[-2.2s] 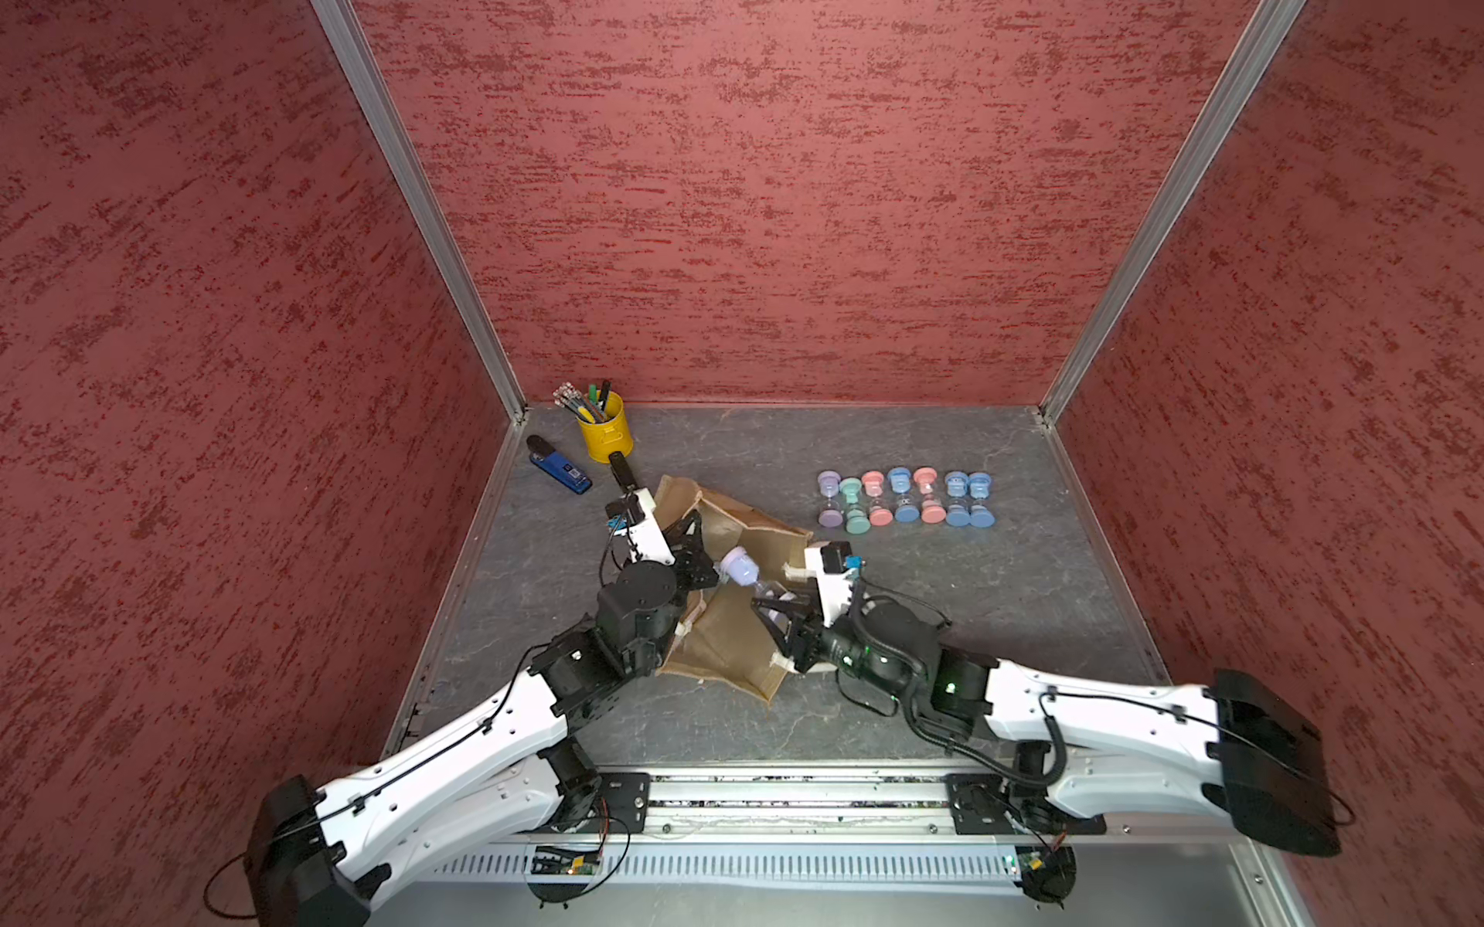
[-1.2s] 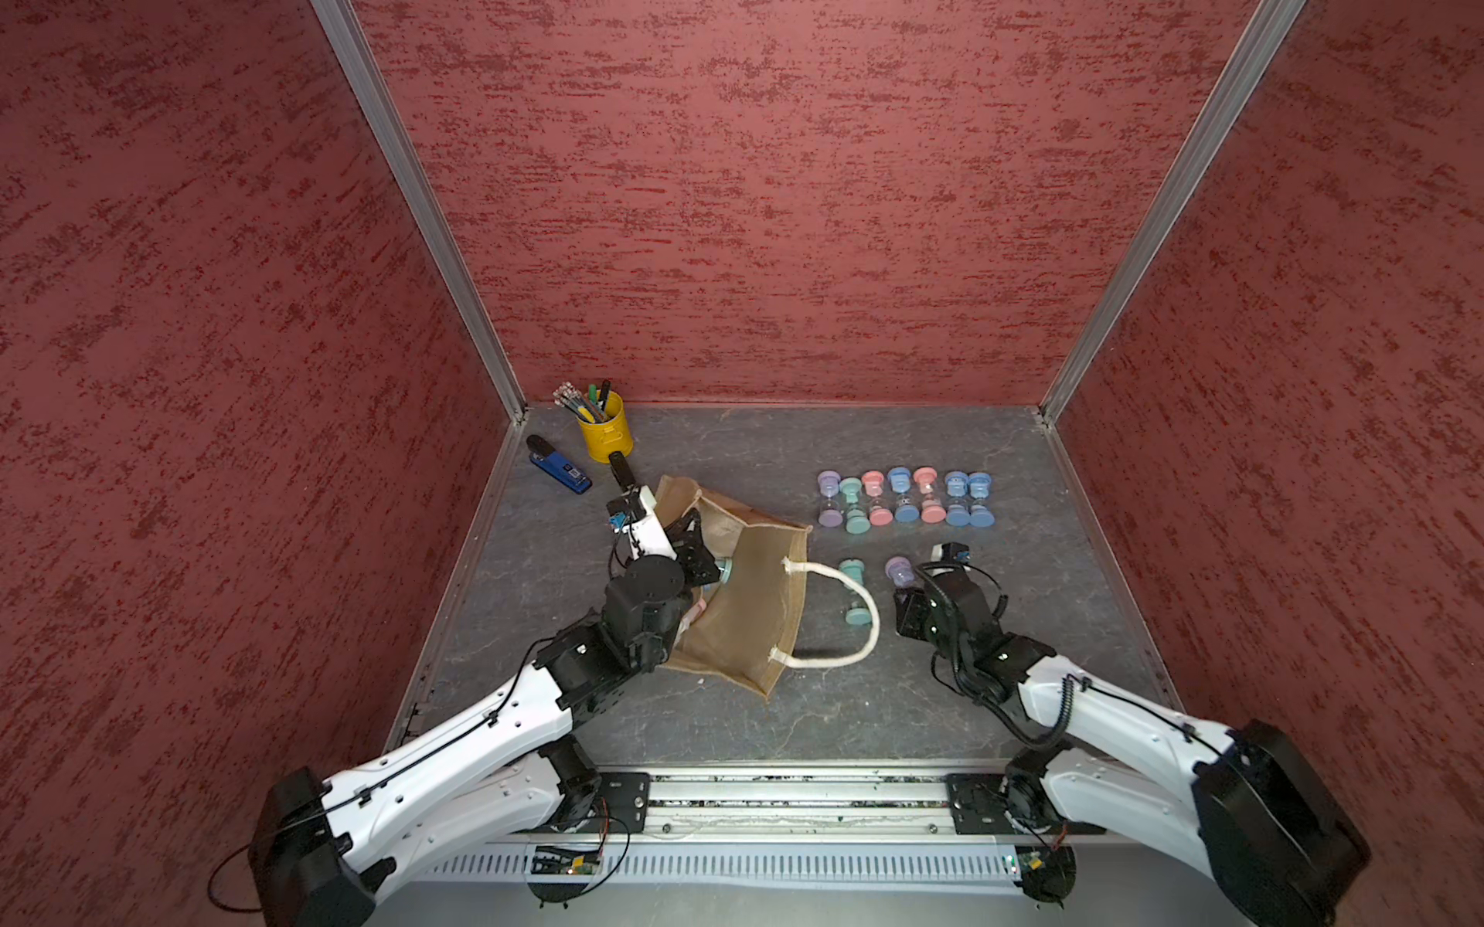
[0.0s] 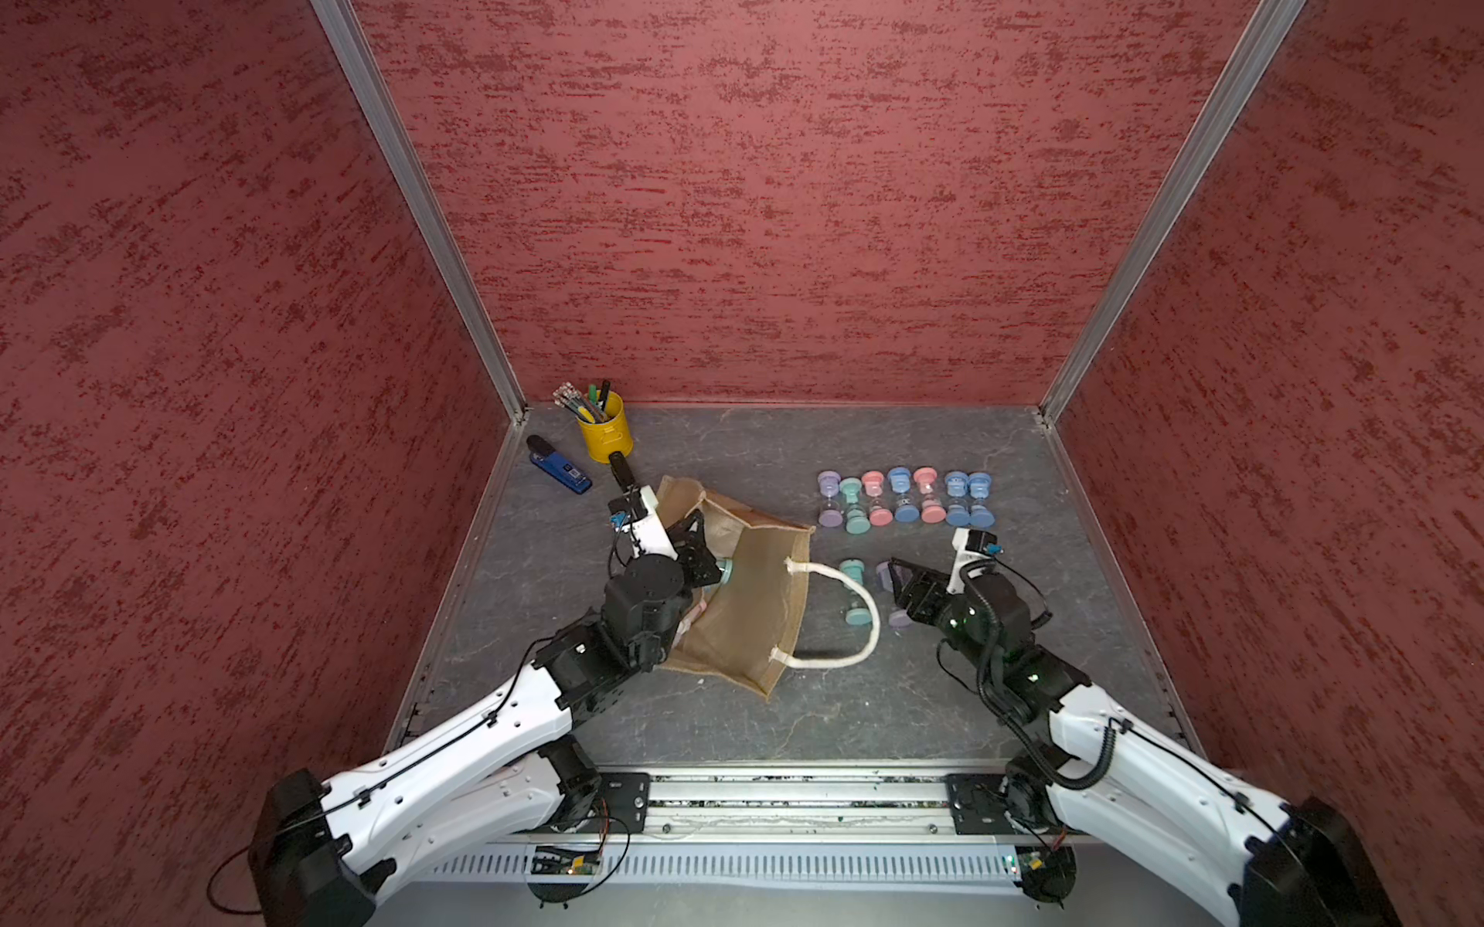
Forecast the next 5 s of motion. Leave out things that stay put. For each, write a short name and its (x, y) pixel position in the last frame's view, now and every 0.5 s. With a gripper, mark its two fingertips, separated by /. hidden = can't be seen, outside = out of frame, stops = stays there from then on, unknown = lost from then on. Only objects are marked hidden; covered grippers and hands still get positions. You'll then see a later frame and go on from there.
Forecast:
pink hourglass: (693, 610) (693, 610) hidden hidden hidden hidden hidden hidden hidden (728, 598) (777, 596)
teal hourglass: (721, 570) (721, 570) (721, 570) (751, 572) hidden hidden hidden hidden hidden hidden hidden
robot's left gripper: (695, 515)/(699, 514) (698, 516)/(702, 515) (712, 518)/(716, 518) (738, 541)/(742, 542) (739, 545)/(743, 546) (746, 549)/(750, 550) (746, 546)/(750, 547) (751, 554)/(754, 555) (741, 553)/(744, 554) (709, 536)/(713, 536) (702, 518)/(706, 518)
robot's right gripper: (889, 563)/(918, 572) (777, 579)/(793, 567) (722, 639)/(742, 626) (716, 597)/(742, 598) (697, 588)/(725, 595) (718, 604)/(747, 617) (694, 587)/(716, 604) (681, 579)/(701, 592) (689, 589)/(702, 591) (702, 597)/(717, 592) (746, 584)/(759, 575)

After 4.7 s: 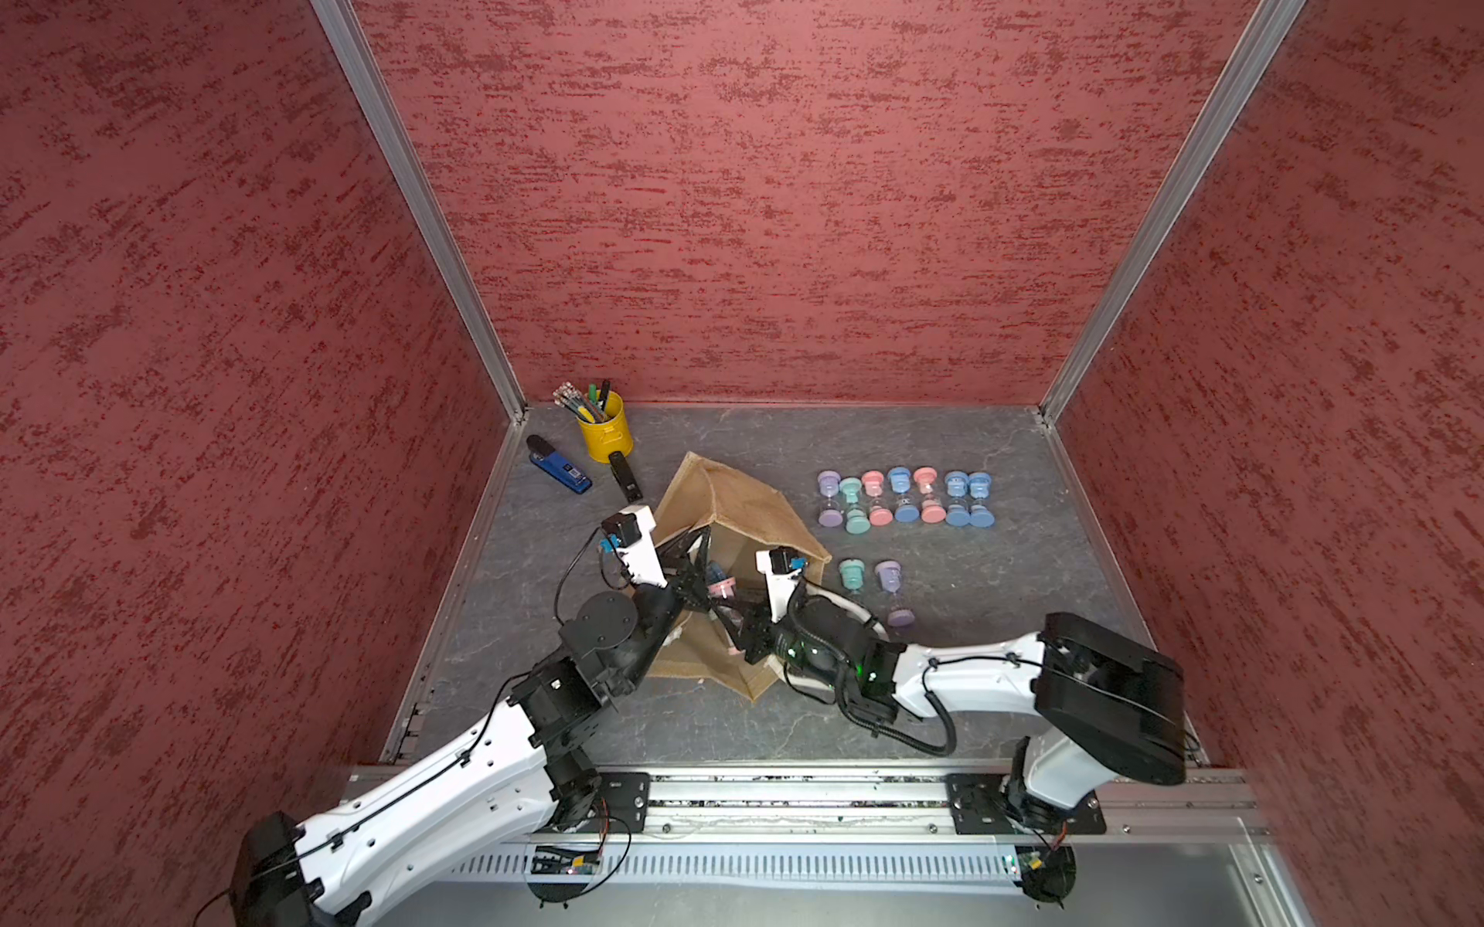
pink hourglass: (728, 598) (809, 595) (890, 593) (953, 591) (932, 585) stops
robot's left gripper: (703, 527)/(707, 527) (699, 518)/(703, 517) (699, 516)/(703, 515) (694, 517)/(698, 516) (699, 518)/(703, 518) (702, 520)/(706, 519) (709, 520)/(713, 520) (717, 521)/(721, 521) (733, 533)/(736, 534) (722, 526)/(725, 526) (713, 518)/(715, 518)
robot's right gripper: (714, 601)/(729, 594) (815, 555)/(827, 547) (938, 531)/(955, 535) (940, 572)/(959, 577) (918, 565)/(938, 568) (914, 548)/(938, 553) (806, 582)/(820, 568) (723, 625)/(746, 610) (695, 602)/(725, 593) (665, 569)/(704, 557) (652, 563)/(683, 555)

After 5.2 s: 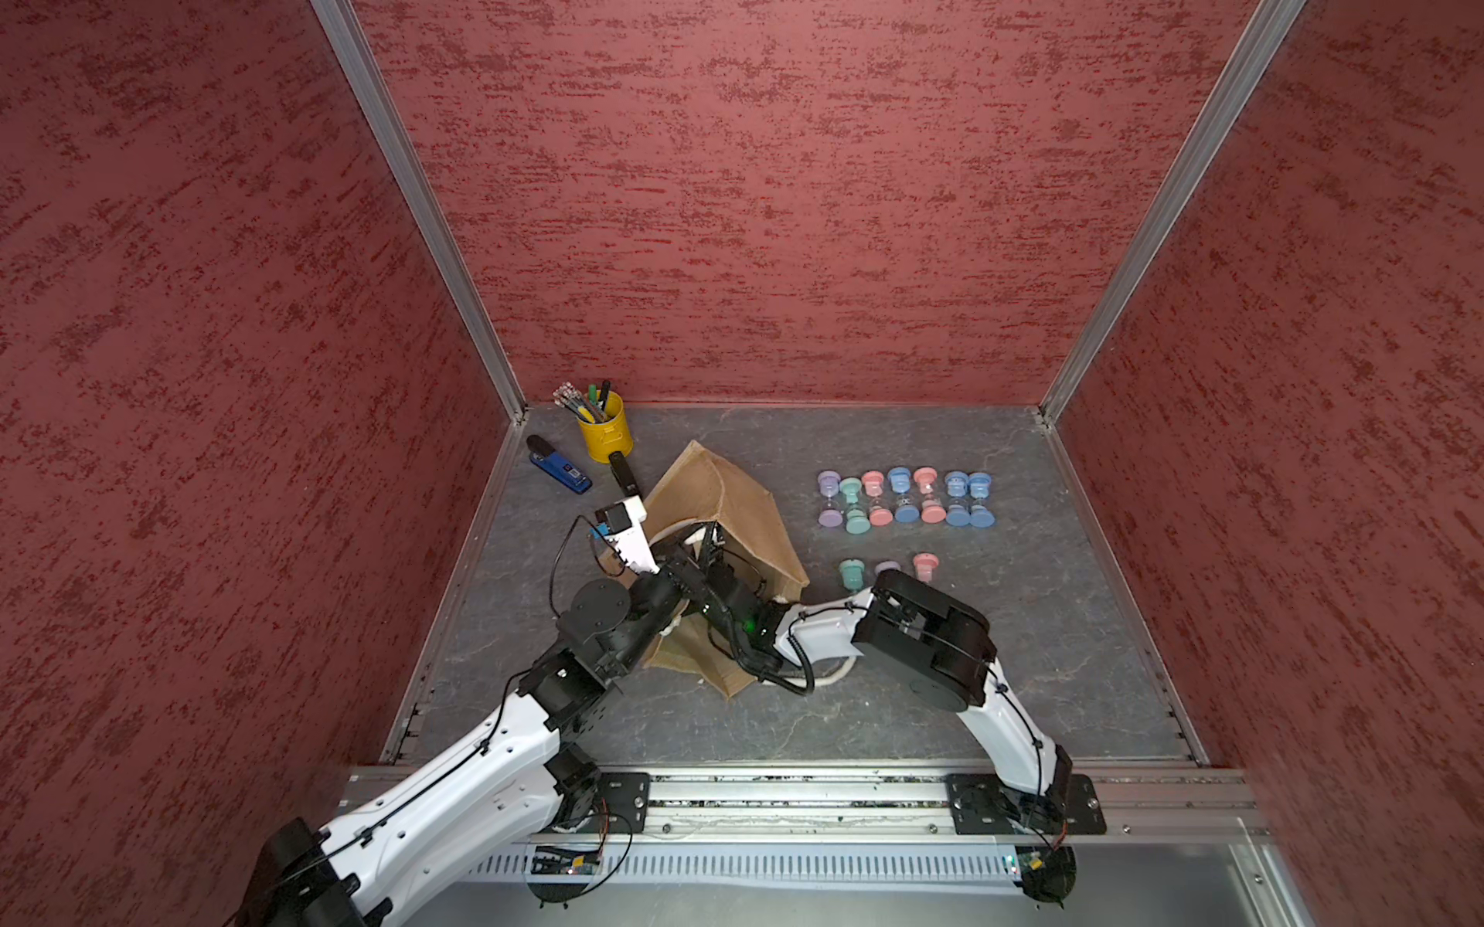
teal hourglass: hidden hidden hidden (937, 550) (944, 569) (952, 587) stops
robot's right gripper: (663, 565)/(682, 560) (686, 605)/(701, 597) (782, 571)/(795, 563) (962, 530)/(976, 539) (958, 574)/(973, 584) (940, 562)/(962, 575) (927, 517)/(945, 522) (740, 611)/(758, 597) (704, 620)/(727, 605) (700, 590)/(723, 599) (690, 565)/(708, 585)

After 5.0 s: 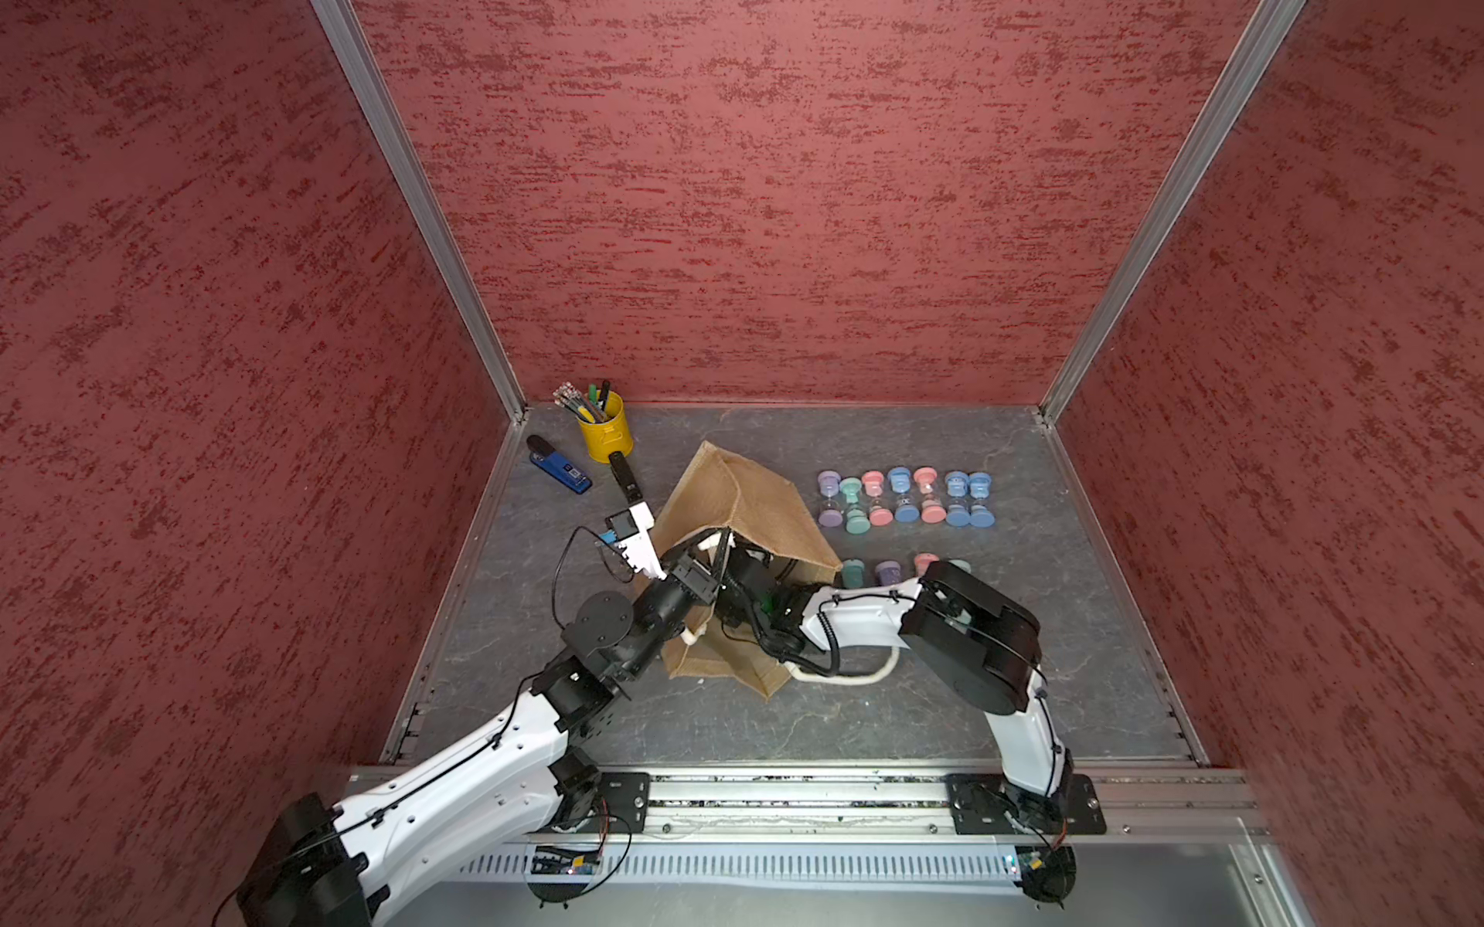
brown tote bag: (742, 568) (749, 554) (751, 547) (752, 540) (754, 533) (752, 513) (749, 504) stops
blue hourglass: hidden hidden hidden hidden (958, 498) (989, 553) (997, 578) stops
robot's left gripper: (726, 525)/(728, 525) (714, 527)/(716, 527) (704, 517)/(706, 516) (694, 501)/(697, 500) (693, 475)/(695, 473) (703, 440)/(705, 437) (696, 432)/(713, 413) (667, 409)/(707, 376) (616, 424)/(665, 393) (527, 512)/(576, 473) (538, 541)/(589, 514)
robot's right gripper: (690, 565)/(708, 585) (710, 537)/(723, 548) (705, 543)/(720, 540) (740, 574)/(754, 562) (926, 491)/(942, 488) (991, 541)/(1009, 550) (989, 573)/(1007, 581) (977, 575)/(997, 584) (979, 550)/(1013, 568) (1036, 519)/(1086, 557) (1018, 545)/(1071, 575)

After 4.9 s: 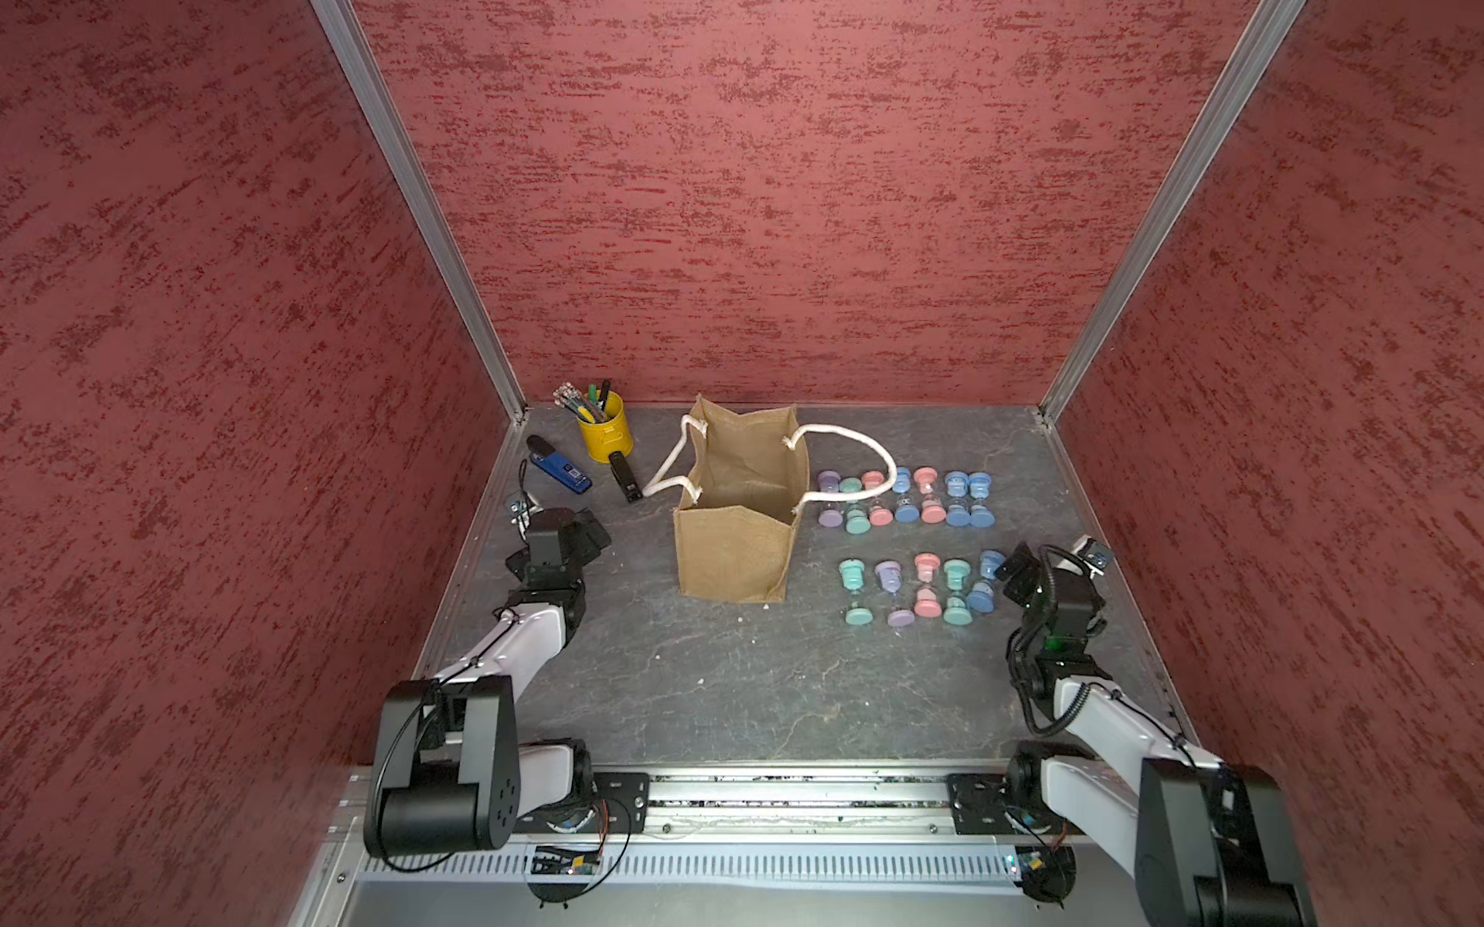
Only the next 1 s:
robot's left gripper: (534, 547)/(583, 516) (568, 528)/(623, 519) (576, 517)/(630, 512)
robot's right gripper: (1022, 545)/(1075, 578) (1004, 523)/(1059, 545) (982, 512)/(1037, 527)

